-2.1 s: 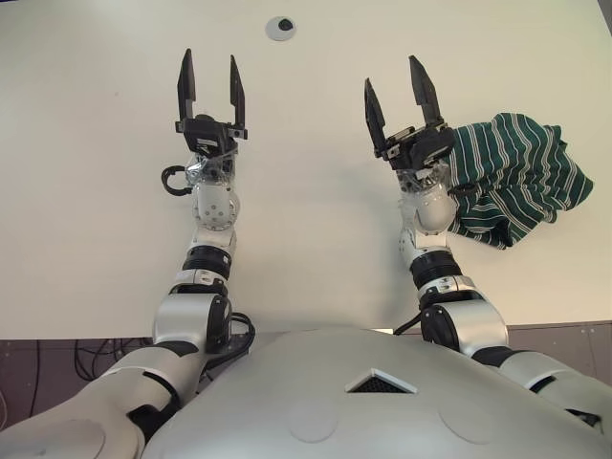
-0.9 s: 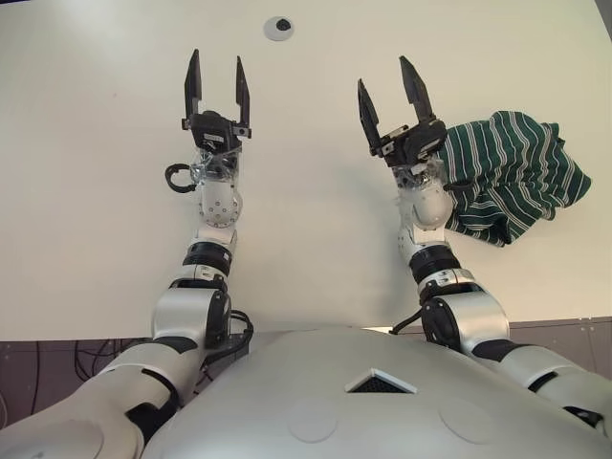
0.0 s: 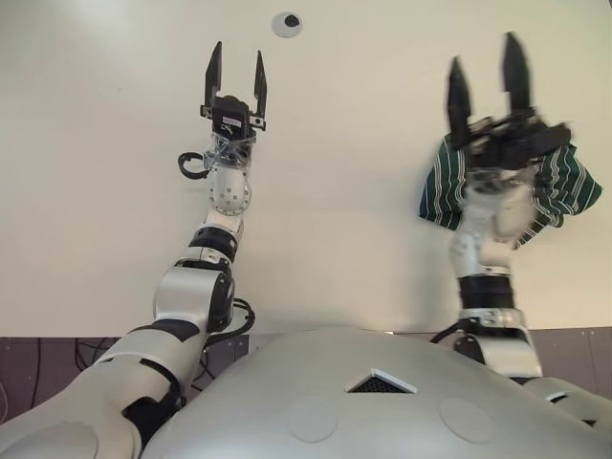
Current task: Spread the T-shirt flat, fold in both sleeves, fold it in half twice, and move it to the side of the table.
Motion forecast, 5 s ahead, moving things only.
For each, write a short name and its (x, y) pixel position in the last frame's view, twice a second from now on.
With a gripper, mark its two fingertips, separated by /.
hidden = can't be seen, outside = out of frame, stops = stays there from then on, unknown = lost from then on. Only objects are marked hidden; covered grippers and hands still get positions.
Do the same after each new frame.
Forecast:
green striped T-shirt: (503, 180) (503, 180) (437, 176) (381, 171) (369, 163) (369, 163) (369, 163) (369, 163) (369, 163) (369, 163) (364, 159)
left gripper: (220, 41)/(259, 51) (217, 42)/(257, 51) (217, 43)/(258, 52) (224, 47)/(265, 58) (268, 74)/(303, 95) (323, 148)/(343, 175) (344, 202)/(358, 229) (360, 207)/(366, 231) (367, 210)/(367, 225) (368, 209)/(367, 216) (338, 164)/(338, 171)
right gripper: (456, 55)/(510, 32) (566, 145)/(607, 129) (425, 164)/(453, 140) (339, 143)/(358, 119) (453, 29)/(475, 21) (464, 147)/(497, 107) (452, 154)/(482, 116) (448, 150)/(478, 111) (443, 149)/(472, 109) (441, 148)/(471, 109) (446, 141)/(477, 101)

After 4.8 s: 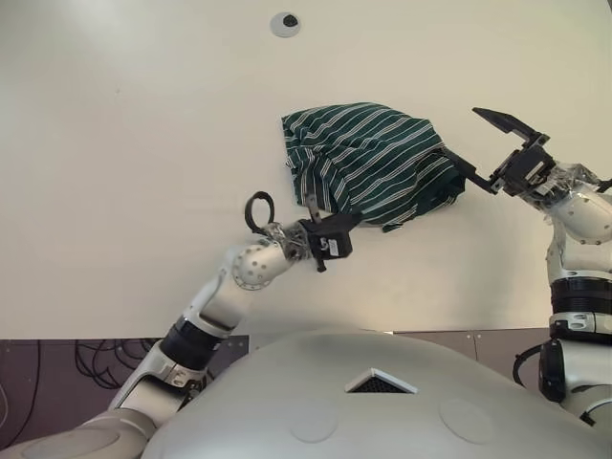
green striped T-shirt: (369, 163) (356, 153) (314, 139) (294, 130) (294, 128) (288, 90) (294, 46) (307, 11) (309, 43) (316, 139) (316, 202)
left gripper: (362, 213)/(361, 218) (300, 91)/(302, 101) (274, 21)/(281, 33) (263, 0)/(277, 0) (265, 0)/(281, 0) outside outside outside outside (228, 239)/(228, 244) (239, 305)/(238, 312)
right gripper: (442, 146)/(472, 108) (451, 132)/(485, 91) (377, 205)/(399, 175) (352, 219)/(371, 194) (363, 207)/(368, 202) outside outside outside outside (435, 222)/(435, 216) (420, 277)/(423, 264)

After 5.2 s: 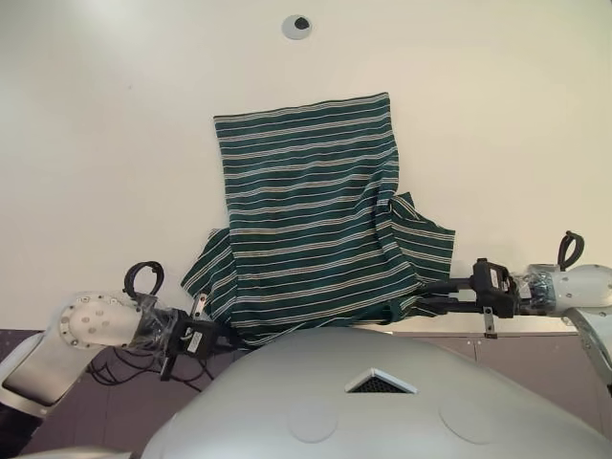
green striped T-shirt: (315, 225) (312, 228) (307, 201) (303, 175) (300, 159) (300, 159) (300, 159) (301, 159) (304, 158) stops
left gripper: (245, 339)/(243, 346) (228, 173)/(231, 205) (202, 168)/(211, 191) (177, 162)/(190, 177) (159, 167)/(176, 176) (154, 187)/(170, 193) (156, 195)/(171, 199) (171, 184)/(180, 189) (211, 182)/(216, 187) (262, 185)/(267, 192) (253, 161)/(264, 172)
right gripper: (413, 304)/(417, 288) (436, 182)/(447, 147) (438, 124)/(457, 91) (439, 67)/(466, 35) (442, 35)/(475, 5) (449, 42)/(482, 13) (453, 46)/(487, 18) (454, 47)/(489, 19) (450, 73)/(482, 47) (440, 143)/(462, 129) (433, 193)/(442, 187)

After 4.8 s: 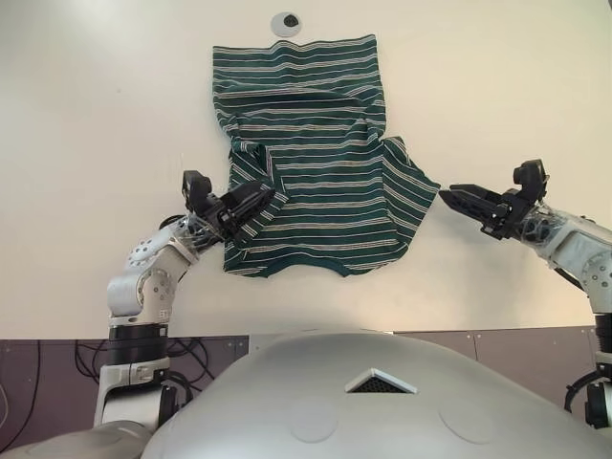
green striped T-shirt: (308, 158) (308, 158) (308, 158) (306, 157) (303, 157) (302, 157) (302, 157) (302, 157) (301, 158) (300, 170) (310, 219)
left gripper: (268, 179)/(275, 189) (231, 135)/(247, 146) (215, 116)/(234, 127) (215, 113)/(233, 122) (215, 112)/(234, 121) (214, 177)/(228, 199) (220, 222)/(229, 257) (238, 228)/(240, 258) (249, 244)/(247, 257) (259, 271)/(259, 276) (248, 318)/(247, 326)
right gripper: (438, 192)/(448, 186) (426, 194)/(433, 187) (423, 194)/(427, 188) (398, 190)/(401, 186) (346, 187)/(351, 182) (386, 215)/(392, 197) (410, 245)/(414, 216) (391, 258)/(388, 232) (382, 255)/(377, 242) (383, 265)/(382, 258) (418, 308)/(416, 300)

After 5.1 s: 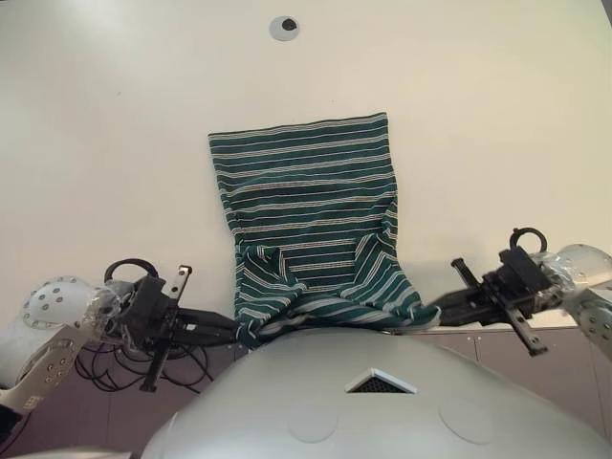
green striped T-shirt: (313, 229) (307, 186) (297, 145) (295, 134) (302, 136) (330, 150) (340, 176) (341, 191) (341, 204) stops
left gripper: (244, 327)/(243, 336) (226, 172)/(228, 179) (210, 126)/(214, 131) (206, 109)/(216, 116) (280, 164)/(282, 190) (238, 131)/(242, 152) (220, 131)/(227, 150) (236, 144)/(245, 166) (250, 175)/(258, 196) (250, 215)/(252, 245) (272, 234)/(269, 267)
right gripper: (427, 317)/(424, 309) (380, 141)/(382, 134) (369, 106)/(374, 100) (381, 91)/(393, 80) (357, 141)/(365, 114) (356, 199)/(359, 171) (374, 167)/(384, 136) (382, 207)/(388, 177) (408, 219)/(411, 192) (429, 256)/(439, 223) (417, 286)/(421, 249)

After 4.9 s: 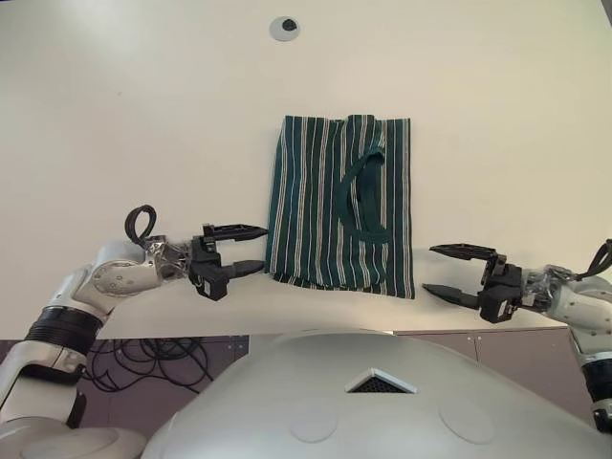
green striped T-shirt: (341, 204) (341, 203) (339, 203) (340, 204) (344, 213) (348, 222) (349, 217) (353, 201) (362, 187) stops
left gripper: (270, 231)/(268, 265) (279, 244)/(274, 273) (281, 255)/(275, 269) (282, 253)/(277, 262) (281, 242)/(278, 250) (281, 231)/(279, 238) (282, 194)/(282, 203) (286, 167)/(288, 176) (266, 139)/(277, 148) (230, 98)/(252, 103) (201, 87)/(224, 85)
right gripper: (422, 285)/(428, 249) (400, 289)/(395, 253) (386, 286)/(378, 264) (383, 279)/(380, 271) (398, 268)/(396, 259) (412, 256)/(411, 247) (414, 229)/(416, 220) (412, 188)/(416, 179) (433, 161)/(441, 150) (448, 130)/(474, 115) (352, 165)/(372, 133)

